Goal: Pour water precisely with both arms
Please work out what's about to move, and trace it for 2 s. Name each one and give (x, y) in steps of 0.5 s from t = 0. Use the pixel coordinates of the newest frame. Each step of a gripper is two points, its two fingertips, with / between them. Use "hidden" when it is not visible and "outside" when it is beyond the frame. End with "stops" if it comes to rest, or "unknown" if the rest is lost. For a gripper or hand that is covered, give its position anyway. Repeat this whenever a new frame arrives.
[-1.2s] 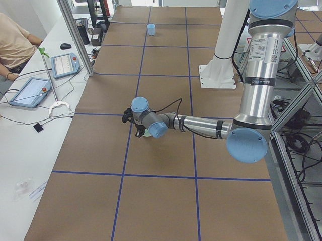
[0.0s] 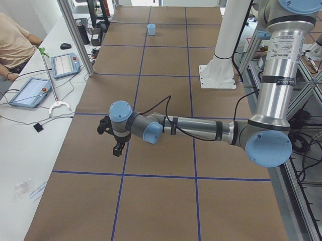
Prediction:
robot's left gripper: (120, 154)/(128, 139) (118, 173)/(126, 155) (121, 181)/(128, 162) (125, 181)/(132, 163) (130, 184)/(136, 165)

